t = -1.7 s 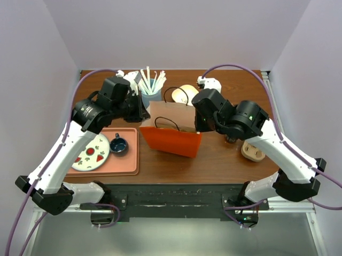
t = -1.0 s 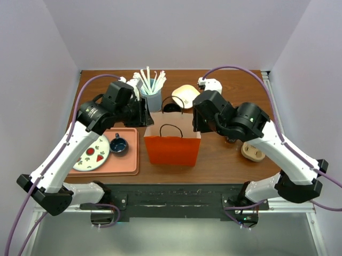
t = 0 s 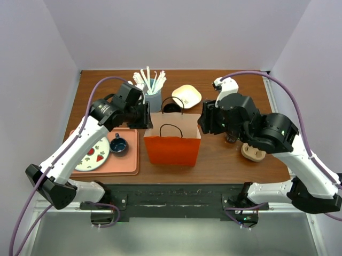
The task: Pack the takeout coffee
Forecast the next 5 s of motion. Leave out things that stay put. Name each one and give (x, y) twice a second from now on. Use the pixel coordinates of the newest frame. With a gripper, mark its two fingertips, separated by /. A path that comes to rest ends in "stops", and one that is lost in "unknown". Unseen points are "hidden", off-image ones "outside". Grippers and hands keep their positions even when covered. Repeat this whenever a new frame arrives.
orange paper bag: (172, 139) (171, 138) (171, 138) (170, 143) (169, 147) (170, 146) (171, 145) (171, 145) (171, 145) (172, 140) (172, 138)
black lidded coffee cup: (234, 132) (234, 132) (234, 132) (234, 132) (234, 132) (234, 132) (234, 132) (234, 132) (235, 131) (236, 121) (221, 93)
robot's left gripper: (146, 126)/(152, 126) (146, 121)/(150, 121) (148, 119)/(148, 119) (145, 125)/(145, 125) (143, 133)/(143, 133) (145, 134)/(145, 134) (146, 133)/(146, 133) (147, 133)/(147, 133) (146, 133)/(146, 133) (145, 128)/(147, 129) (142, 124)/(150, 125)
robot's right gripper: (199, 120)/(210, 117) (201, 124)/(211, 120) (208, 118)/(219, 116) (225, 123)/(243, 124) (229, 122)/(246, 124) (228, 124)/(245, 126) (229, 126)/(246, 129) (228, 128)/(245, 130) (230, 128)/(244, 129) (232, 120)/(247, 122) (223, 90)/(239, 88)

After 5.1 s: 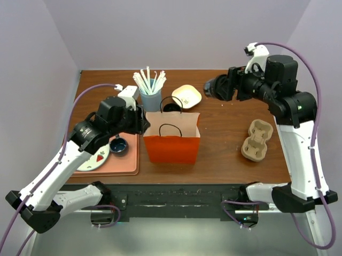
orange paper bag: (172, 138) (172, 138) (172, 137) (170, 144) (170, 144) (170, 144) (170, 143) (172, 146) (173, 151) (173, 152) (176, 145)
black lidded coffee cup: (218, 88) (192, 98) (174, 116) (165, 130) (169, 140) hidden hidden hidden hidden hidden hidden
robot's left gripper: (141, 122)/(149, 124) (142, 121)/(150, 122) (149, 117)/(149, 117) (147, 131)/(147, 131) (146, 131)/(150, 133) (146, 124)/(152, 126) (148, 127)/(148, 127) (156, 132)/(156, 132) (151, 134)/(157, 138) (153, 144)/(154, 144) (155, 135)/(155, 135)
robot's right gripper: (218, 89)/(234, 85) (195, 101)/(206, 89) (181, 121)/(189, 107) (166, 133)/(174, 116) (171, 147)/(177, 130) (172, 150)/(177, 133) (183, 151)/(186, 135) (181, 152)/(182, 135) (180, 161)/(180, 144) (186, 162)/(186, 145) (185, 147)/(187, 132)

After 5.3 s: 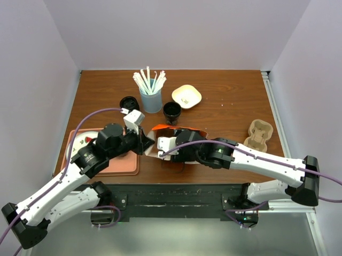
robot's left gripper: (154, 141)/(154, 141) (151, 146)/(157, 149) (153, 141)/(158, 144) (159, 144)/(159, 144) (159, 145)/(159, 145) (154, 145)/(157, 148) (153, 141)/(156, 143) (154, 142)/(154, 142) (158, 139)/(158, 139) (157, 143)/(157, 143) (159, 144)/(159, 144)
robot's right gripper: (184, 148)/(185, 133) (189, 153)/(190, 138) (191, 154)/(192, 138) (195, 153)/(196, 138) (193, 153)/(194, 138) (192, 153)/(194, 138) (193, 154)/(195, 139) (192, 151)/(194, 137) (192, 146)/(195, 132) (194, 144)/(197, 130) (191, 142)/(193, 128)

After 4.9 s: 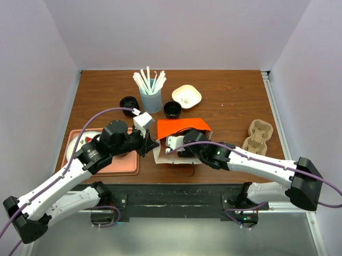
orange paper bag: (182, 141) (182, 142) (181, 142) (179, 142) (178, 140) (178, 140) (178, 140) (182, 140) (184, 140) (187, 139) (189, 136)
robot's left gripper: (159, 143)/(159, 143) (160, 144)/(160, 144) (160, 145)/(160, 145) (159, 147)/(159, 147) (158, 147)/(158, 147) (158, 148)/(158, 148) (159, 147)/(159, 147) (161, 144)/(161, 144) (162, 142)/(162, 142) (164, 139)/(164, 139) (167, 136)/(167, 136)
robot's right gripper: (192, 142)/(194, 128) (189, 142)/(189, 128) (189, 143)/(187, 129) (186, 142)/(184, 128) (183, 140)/(181, 127) (182, 139)/(180, 126) (184, 142)/(182, 124) (186, 145)/(183, 127) (187, 146)/(184, 127) (189, 146)/(187, 129) (185, 141)/(185, 129)

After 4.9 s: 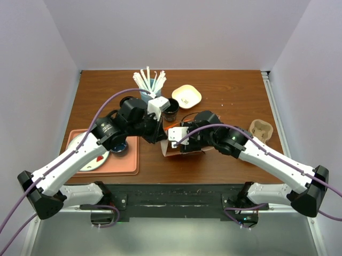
orange paper bag: (189, 136) (189, 133) (189, 130) (187, 126) (186, 124) stops
robot's left gripper: (167, 137)/(167, 137) (169, 132)/(169, 132) (165, 126)/(167, 127) (163, 123)/(167, 124) (159, 115)/(167, 118) (149, 109)/(159, 111) (131, 98)/(145, 98) (125, 83)/(140, 79) (138, 62)/(152, 59) (145, 66)/(154, 65) (146, 66)/(150, 66)
robot's right gripper: (186, 142)/(186, 129) (182, 135)/(183, 122) (179, 128)/(181, 117) (174, 110)/(177, 102) (169, 98)/(173, 91) (167, 92)/(173, 85) (162, 98)/(171, 91) (197, 110)/(215, 94) (203, 110)/(222, 95) (204, 108)/(225, 95) (208, 106)/(230, 94)

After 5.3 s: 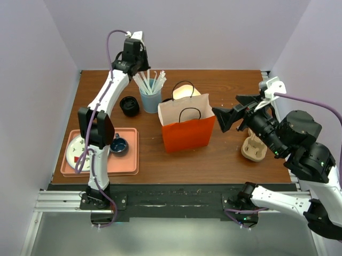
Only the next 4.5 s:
white wrapped straw: (149, 85) (136, 57) (143, 62) (162, 87) (171, 106) (177, 118) (189, 121) stops
robot's left gripper: (147, 64)/(147, 64) (132, 33)/(132, 33) (131, 34)/(131, 34) (153, 58)/(153, 58) (169, 82)/(169, 82) (164, 79)/(171, 80) (144, 87)/(159, 91) (138, 109)/(152, 113) (138, 113)/(151, 119) (137, 115)/(150, 121)
robot's right gripper: (212, 106)/(234, 95) (215, 106)/(238, 95) (219, 109)/(241, 98) (219, 111)/(241, 101) (218, 113)/(240, 103) (215, 116)/(237, 107) (212, 114)/(234, 111) (208, 115)/(228, 117) (206, 117)/(225, 121) (208, 118)/(226, 123)

